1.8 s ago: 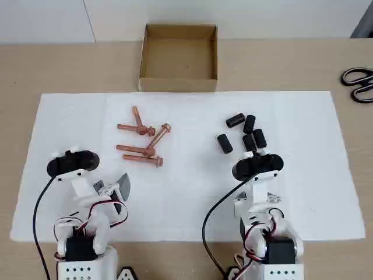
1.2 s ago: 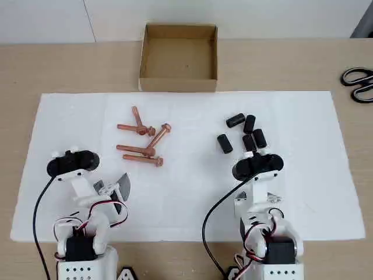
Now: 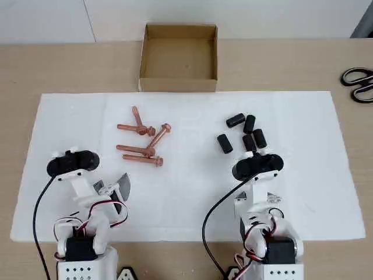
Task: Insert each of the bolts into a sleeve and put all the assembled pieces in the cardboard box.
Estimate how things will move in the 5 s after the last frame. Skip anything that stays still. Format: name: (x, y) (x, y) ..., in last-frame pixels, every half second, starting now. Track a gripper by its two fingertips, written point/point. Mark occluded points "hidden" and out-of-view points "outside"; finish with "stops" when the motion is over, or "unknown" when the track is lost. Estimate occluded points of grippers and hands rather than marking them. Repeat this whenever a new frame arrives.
left gripper: (101, 180)/(126, 173) (101, 180)/(126, 173) (88, 172)/(115, 164) (65, 159)/(95, 148) (42, 148)/(78, 136) (53, 131)/(83, 121) (70, 155)/(99, 149) (75, 163)/(104, 160) (68, 166)/(97, 161) (70, 165)/(99, 161) (73, 164)/(102, 161)
right gripper: (244, 191)/(269, 192) (244, 191)/(269, 192) (260, 178)/(284, 179) (286, 155)/(310, 157) (317, 135)/(347, 139) (291, 109)/(321, 111) (255, 119)/(282, 120) (247, 134)/(272, 133) (222, 142)/(246, 138) (221, 142)/(242, 139) (219, 143)/(238, 139)

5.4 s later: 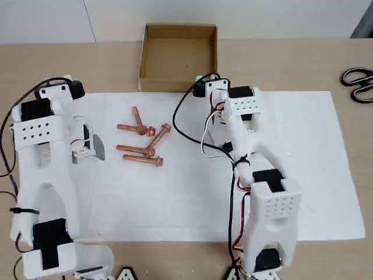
black cylindrical sleeve: (226, 143) (228, 136) (230, 128) (230, 128) (230, 128) (230, 128) (230, 128) (230, 128) hidden hidden (283, 134)
copper flange bolt: (159, 136) (159, 136) (159, 136) (159, 136) (159, 136) (159, 136) (158, 135) (160, 134) (163, 126) (162, 98) (156, 55)
left gripper: (75, 164)/(104, 160) (93, 158)/(119, 161) (111, 153)/(134, 162) (125, 148)/(148, 158) (139, 144)/(161, 155) (151, 140)/(169, 150) (153, 138)/(159, 142) (155, 136)/(162, 140) (158, 127)/(165, 131) (157, 100)/(164, 103) (152, 60)/(160, 62)
right gripper: (218, 143)/(234, 140) (221, 136)/(235, 133) (224, 128)/(236, 125) (224, 128)/(236, 125) (224, 128)/(236, 125) (224, 128)/(236, 125) (224, 128)/(236, 125) (228, 126)/(240, 124) (245, 117)/(257, 115) (260, 119)/(273, 118) (274, 131)/(288, 129)

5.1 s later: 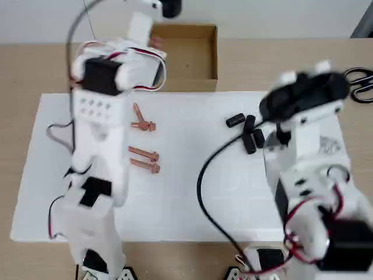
copper flange bolt: (155, 47) (157, 59) (159, 72) (163, 83) (178, 87) (193, 91) (199, 96) (201, 102) (202, 103) (201, 112) (201, 119)
left gripper: (151, 52)/(160, 54) (153, 64)/(162, 65) (155, 76)/(164, 76) (160, 86)/(168, 86) (174, 90)/(183, 90) (189, 94)/(198, 94) (194, 99)/(203, 100) (197, 105)/(206, 106) (198, 108)/(207, 109) (197, 118)/(206, 119) (196, 124)/(206, 126)
right gripper: (276, 133)/(291, 131) (251, 138)/(265, 135) (225, 143)/(238, 139) (205, 147)/(217, 142) (203, 146)/(216, 141) (202, 146)/(214, 141) stops

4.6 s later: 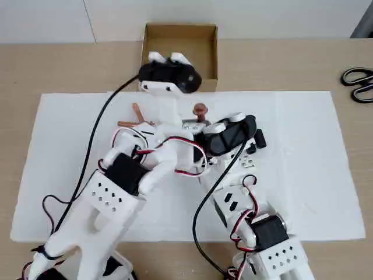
copper flange bolt: (201, 114) (201, 120) (200, 122) (200, 122) (200, 122) (201, 126) (201, 128) (203, 134) (204, 137) (214, 125) (227, 108)
left gripper: (196, 121)/(206, 122) (196, 125)/(206, 127) (195, 127)/(205, 128) (196, 127)/(205, 128) (196, 128)/(205, 129) (193, 131)/(207, 135) (184, 131)/(206, 140) (177, 132)/(201, 140) (158, 130)/(183, 134) (116, 128)/(142, 125) (88, 129)/(113, 128)
right gripper: (200, 146)/(213, 141) (200, 146)/(212, 141) (199, 146)/(211, 141) (199, 146)/(211, 141) (199, 146)/(211, 141) (198, 146)/(211, 141) (199, 146)/(211, 141) (199, 146)/(211, 141) (200, 146)/(212, 140) (209, 134)/(221, 129) (219, 111)/(231, 107)

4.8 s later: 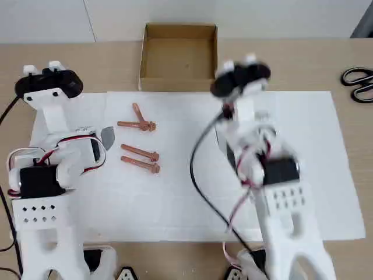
black cylindrical sleeve: (229, 114) hidden hidden hidden hidden (200, 72) stops
copper flange bolt: (227, 108) hidden hidden hidden hidden (196, 66) stops
left gripper: (87, 128)/(112, 127) (88, 130)/(113, 129) (89, 132)/(114, 132) (89, 134)/(114, 134) (89, 134)/(114, 134) (89, 134)/(114, 134) (89, 135)/(114, 135) (90, 137)/(115, 138) stops
right gripper: (223, 117)/(235, 113) (213, 102)/(225, 98) (204, 87)/(215, 83) (195, 72)/(205, 68) (194, 67)/(211, 61) (205, 59)/(225, 54) (227, 79)/(251, 75) (250, 131)/(274, 130) (254, 149)/(278, 149) (245, 144)/(269, 143) (237, 140)/(260, 138)

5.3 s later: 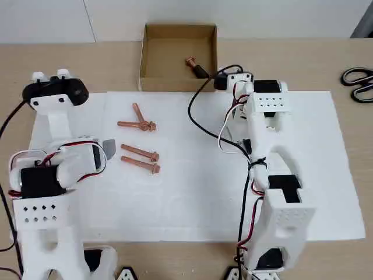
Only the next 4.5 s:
black cylindrical sleeve: (249, 144) (248, 144) (247, 144) (247, 139) (243, 131) (234, 135) stops
copper flange bolt: (140, 117) (140, 117) (140, 117) (139, 117) (139, 117) (139, 117) (137, 118) (132, 118) (126, 114) (116, 107)
left gripper: (90, 138)/(115, 139) (90, 138)/(115, 139) (90, 138)/(115, 139) (91, 139)/(115, 140) (99, 132)/(124, 133) (118, 114)/(142, 114) (127, 114)/(146, 113) (128, 116)/(136, 116) (122, 114)/(130, 115) (110, 110)/(118, 113)
right gripper: (237, 144)/(261, 143) (239, 144)/(256, 142) (240, 143)/(254, 142) (240, 138)/(253, 137) (237, 130)/(249, 128) (228, 134)/(240, 131) stops

